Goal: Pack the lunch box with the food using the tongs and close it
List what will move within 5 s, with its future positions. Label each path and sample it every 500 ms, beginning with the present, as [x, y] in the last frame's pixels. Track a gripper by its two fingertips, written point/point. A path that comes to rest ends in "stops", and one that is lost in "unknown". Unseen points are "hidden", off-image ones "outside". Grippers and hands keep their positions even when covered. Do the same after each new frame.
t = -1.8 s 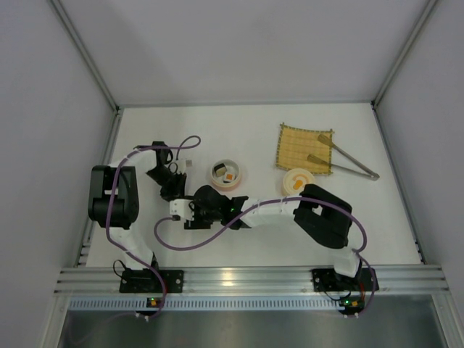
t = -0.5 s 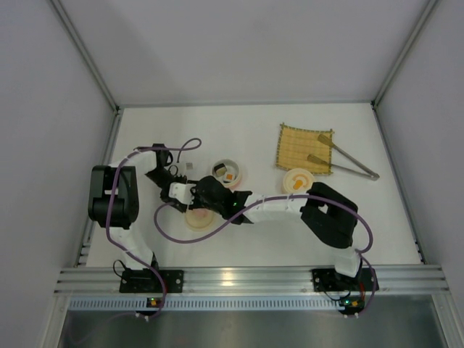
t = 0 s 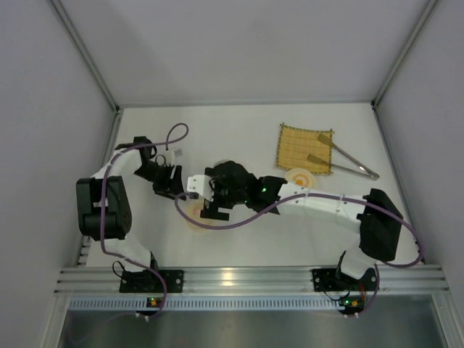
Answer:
cream lid with pink tab: [200, 216] [200, 216] [200, 216] [200, 216] [200, 217] [200, 217] [204, 202] [213, 160] [216, 158] [223, 169] [225, 173]
robot's left gripper: [178, 199]/[186, 199] [186, 179]/[193, 194] [199, 198]/[197, 213] [203, 207]/[200, 220] [200, 212]/[199, 218] [199, 213]/[199, 218] [201, 214]/[201, 215] [210, 161]/[210, 161] [216, 158]/[216, 159] [219, 167]/[220, 167] [224, 168]/[225, 168]
robot's right gripper: [210, 210]/[213, 183] [277, 187]/[291, 167] [301, 183]/[319, 171] [303, 184]/[321, 172] stops

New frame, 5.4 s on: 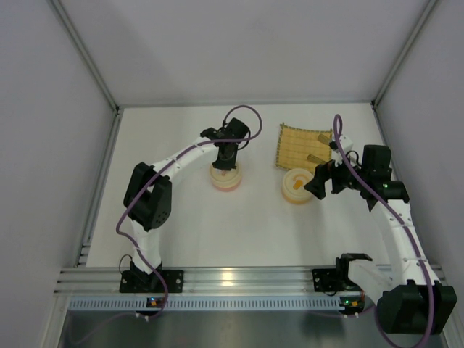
cream lid with pink tab: [225, 173] [225, 173] [227, 174] [229, 177] [235, 196] [238, 213] [234, 219] stops
round pink lunch box: [226, 175] [226, 175] [228, 177] [229, 180] [235, 199] [238, 216] [234, 222] stops
robot's left gripper: [224, 169]/[224, 169] [224, 169]/[225, 169] [227, 171]/[227, 171] [229, 173]/[229, 173] [236, 194]/[237, 194] [237, 215]/[238, 215] [234, 214]/[235, 224] [226, 215]/[228, 226] [233, 211]/[233, 211] [231, 220]/[231, 220] [232, 226]/[232, 227]

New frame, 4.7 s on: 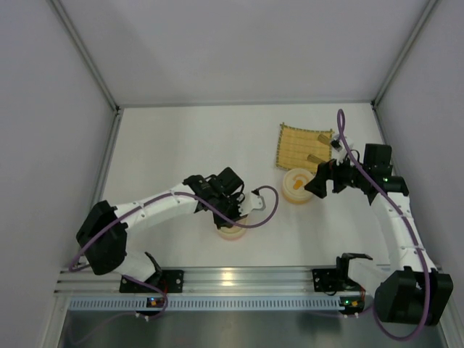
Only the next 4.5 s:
round yellow lunch box with orange-tab lid: [299, 186] [299, 186] [299, 186] [299, 186] [298, 186] [275, 204] [272, 214] [270, 222] stops
robot's left gripper: [231, 226]/[231, 226] [237, 214]/[238, 216] [220, 168]/[221, 169] [213, 173]/[214, 174] [213, 175]/[214, 176] [211, 181]/[213, 182] [209, 180]/[211, 182] [209, 181]/[212, 182] [203, 179]/[209, 182] [179, 172]/[197, 177]
robot's right gripper: [305, 186]/[323, 176] [305, 181]/[321, 173] [304, 170]/[314, 170] [305, 167]/[311, 167] [303, 174]/[306, 173] [281, 191]/[282, 190] [276, 199]/[277, 197] [274, 208]/[274, 207] [273, 206]/[278, 199] [298, 167]/[311, 152]

